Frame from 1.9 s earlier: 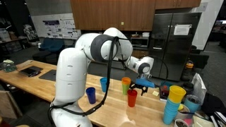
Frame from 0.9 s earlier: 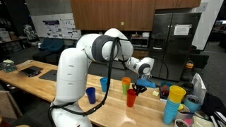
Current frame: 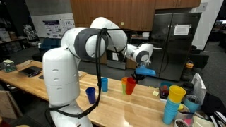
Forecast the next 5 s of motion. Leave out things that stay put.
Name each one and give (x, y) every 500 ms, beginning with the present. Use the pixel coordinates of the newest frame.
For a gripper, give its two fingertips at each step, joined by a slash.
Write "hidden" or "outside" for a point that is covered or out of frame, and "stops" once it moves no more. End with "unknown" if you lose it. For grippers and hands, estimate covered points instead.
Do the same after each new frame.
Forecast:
red plastic cup: (131, 86) (127, 77) (125, 73) (125, 73) (125, 72) (126, 72) (126, 72) (126, 77) (126, 82) stops
gripper: (137, 85)/(136, 85) (134, 75)/(133, 75) (131, 71)/(130, 71) (130, 70)/(130, 70) (131, 69)/(130, 69) (131, 69)/(131, 69) (132, 69)/(131, 69) (133, 70)/(132, 70) (133, 72)/(133, 72) (135, 72)/(129, 71) (136, 71)/(127, 71)

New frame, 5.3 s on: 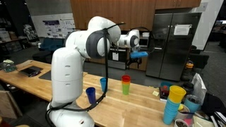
gripper: (137, 69)/(129, 70) (138, 67)/(130, 69) (138, 67)/(130, 69) (132, 69)/(124, 70) (130, 70)/(122, 73) (127, 74)/(120, 77) (122, 75)/(115, 78) (120, 77)/(113, 80) (116, 77)/(110, 81) (114, 78)/(108, 82) (111, 80)/(106, 84)

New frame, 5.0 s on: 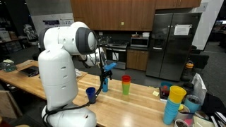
light blue plastic cup: (104, 85) (104, 85) (104, 85) (104, 85) (104, 85) (104, 85) (104, 85) (105, 84) (105, 82) (106, 75) (107, 67)
gripper: (111, 80)/(106, 84) (109, 81)/(104, 85) (106, 81)/(102, 85) (106, 81)/(102, 85) (106, 81)/(102, 86) (105, 81)/(101, 85) (104, 82)/(103, 85) (104, 82)/(104, 83) (104, 81)/(104, 81) (105, 74)/(105, 74) (106, 65)/(106, 66)

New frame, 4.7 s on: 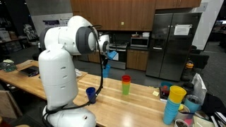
light blue plastic cup: (106, 71) (109, 64) (112, 60) (116, 58) (118, 58) (118, 58) (119, 58) (119, 58) (122, 58) (125, 59) (128, 62)
gripper: (105, 70)/(105, 70) (107, 62)/(107, 63) (112, 58)/(111, 58) (114, 56)/(114, 57) (117, 56)/(117, 56) (117, 55)/(117, 56) (117, 55)/(117, 56) (117, 56)/(117, 56) (119, 56)/(119, 57) (124, 57)/(124, 57) (126, 58)/(126, 58)

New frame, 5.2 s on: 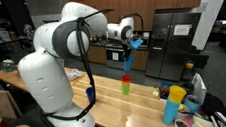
light blue plastic cup: (129, 63) (128, 64) (128, 66) (129, 68) (129, 70) (129, 71) (128, 71) (128, 72) (127, 73) (127, 72) (126, 71)
gripper: (127, 59)/(127, 59) (127, 61)/(127, 62) (126, 63)/(126, 63) (129, 65)/(128, 66) (129, 66)/(129, 66) (128, 68)/(128, 69) (128, 70)/(127, 71) (129, 69)/(126, 72) (127, 70)/(126, 71) (125, 70)/(125, 70) (125, 70)/(125, 70)

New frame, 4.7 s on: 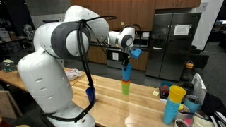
light blue plastic cup: (126, 72) (125, 70) (127, 65) (129, 63) (131, 61) (131, 62) (131, 65) (130, 68) (129, 70) (128, 72) (127, 72)
gripper: (125, 70)/(125, 70) (124, 69)/(124, 69) (124, 68)/(124, 68) (128, 60)/(128, 61) (130, 59)/(130, 60) (130, 59)/(130, 59) (131, 60)/(131, 60) (130, 64)/(130, 64) (129, 66)/(129, 66) (128, 68)/(128, 68) (127, 69)/(127, 69)

